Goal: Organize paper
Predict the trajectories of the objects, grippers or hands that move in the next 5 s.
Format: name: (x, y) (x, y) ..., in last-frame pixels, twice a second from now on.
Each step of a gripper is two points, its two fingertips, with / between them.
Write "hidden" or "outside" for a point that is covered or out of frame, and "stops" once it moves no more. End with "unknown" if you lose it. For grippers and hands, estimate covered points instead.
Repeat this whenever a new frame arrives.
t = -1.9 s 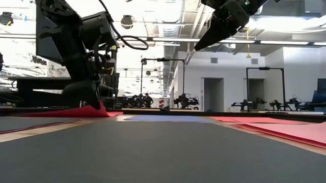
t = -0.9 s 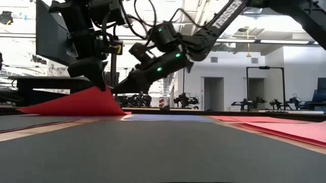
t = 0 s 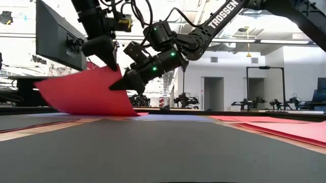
red paper sheet: (88, 96) (86, 90) (85, 88) (85, 88) (85, 88) (89, 81) (104, 51) (152, 41) (205, 59) (229, 71) (252, 84)
robot's left gripper: (117, 70)/(117, 70) (122, 45)/(122, 46) (99, 16)/(100, 16) (71, 57)/(69, 55) (74, 73)/(75, 77) (81, 76)/(82, 77) (112, 29)/(112, 29) (152, 8)/(152, 8) (187, 16)/(187, 16) (196, 13)/(196, 13) (194, 19)/(194, 19)
robot's right gripper: (109, 88)/(109, 88) (105, 75)/(105, 75) (103, 73)/(103, 73) (103, 73)/(103, 73) (101, 73)/(101, 73) (102, 67)/(102, 67) (119, 32)/(119, 32) (167, 11)/(167, 11) (215, 25)/(215, 25) (239, 32)/(239, 32) (267, 57)/(267, 57)

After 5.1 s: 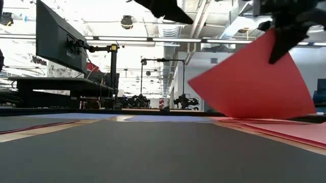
red paper sheet: (257, 86) (259, 87) (256, 82) (257, 83) (257, 83) (257, 83) (259, 85) (262, 89) (265, 93) (267, 95) (268, 98)
robot's left gripper: (193, 22)/(193, 22) (188, 51)/(188, 49) (197, 77)/(198, 76) (188, 69)/(190, 70) (190, 82)/(190, 83) (196, 87)/(197, 88) (199, 87)/(200, 88) (199, 87)/(199, 87) (205, 78)/(205, 78) (207, 76)/(207, 76) (204, 79)/(205, 79)
robot's right gripper: (270, 63)/(270, 63) (267, 63)/(267, 63) (261, 54)/(261, 54) (261, 54)/(261, 54) (261, 54)/(261, 54) (261, 53)/(261, 53) (260, 53)/(260, 53) (262, 54)/(262, 54) (287, 68)/(287, 68) (301, 82)/(301, 82) (302, 82)/(302, 82)

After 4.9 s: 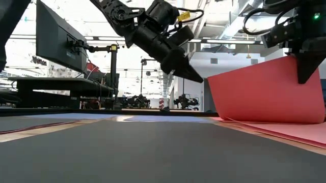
red paper sheet: (268, 98) (267, 97) (267, 97) (265, 97) (270, 101) (279, 107) (287, 112) (275, 111) (264, 110) (258, 110) (258, 110)
robot's left gripper: (202, 79)/(203, 80) (213, 87)/(215, 88) (218, 94)/(220, 96) (221, 91)/(221, 91) (227, 80)/(227, 80) (224, 83)/(224, 83) (223, 84)/(223, 84) (223, 84)/(223, 84) (222, 85)/(222, 85) stops
robot's right gripper: (302, 82)/(302, 82) (301, 82)/(301, 82) (300, 82)/(300, 82) (298, 82)/(298, 82) (312, 88)/(312, 88) (318, 97)/(318, 97) outside (306, 90)/(306, 90) (287, 88)/(287, 88) (280, 89)/(280, 89) (280, 90)/(280, 90)

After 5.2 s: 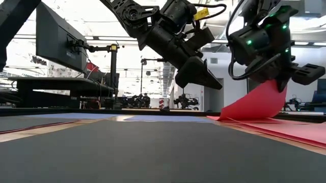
red paper sheet: (258, 110) (257, 109) (253, 110) (253, 110) (255, 110) (257, 113) (259, 117) stops
robot's left gripper: (221, 87)/(221, 87) (219, 88)/(219, 88) (219, 88)/(219, 88) (218, 88)/(219, 91) (216, 90)/(218, 94) (215, 91)/(218, 95) (215, 92)/(217, 95) (215, 92)/(217, 95) (209, 94)/(210, 98) (209, 92)/(210, 95) (210, 90)/(211, 93)
robot's right gripper: (281, 90)/(281, 90) (280, 92)/(280, 92) (275, 92)/(275, 92) (275, 92)/(275, 92) (279, 94)/(279, 94) (283, 95)/(276, 93) (297, 97)/(280, 92) (294, 84)/(280, 80) (275, 91)/(270, 90) (293, 101)/(293, 101) (301, 110)/(301, 110)

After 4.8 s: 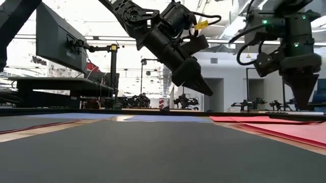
robot's left gripper: (210, 91)/(212, 94) (210, 90)/(211, 93) (210, 90)/(211, 93) (210, 90)/(211, 93) (210, 90)/(211, 93) (210, 90)/(211, 93) (210, 90)/(211, 93) (210, 90)/(211, 93) (209, 90)/(211, 93) (208, 83)/(210, 85) (204, 87)/(206, 89)
robot's right gripper: (302, 109)/(302, 109) (298, 111)/(298, 111) (300, 122)/(300, 122) (303, 120)/(303, 120) (303, 121)/(303, 121) (310, 125)/(310, 125) (315, 125)/(315, 125) (306, 122)/(306, 122) (305, 121)/(305, 121) (290, 103)/(290, 103) (297, 115)/(297, 115)

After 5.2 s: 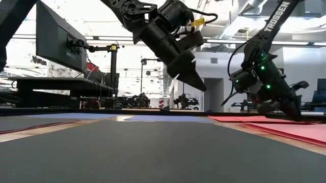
robot's right gripper: (299, 122)/(299, 122) (290, 122)/(290, 122) (294, 119)/(294, 119) (289, 120)/(289, 120) (278, 120)/(278, 120) (287, 117)/(287, 117) (258, 112)/(258, 112) (243, 116)/(243, 116) (243, 124)/(243, 124) (246, 119)/(246, 119) (252, 109)/(252, 109)

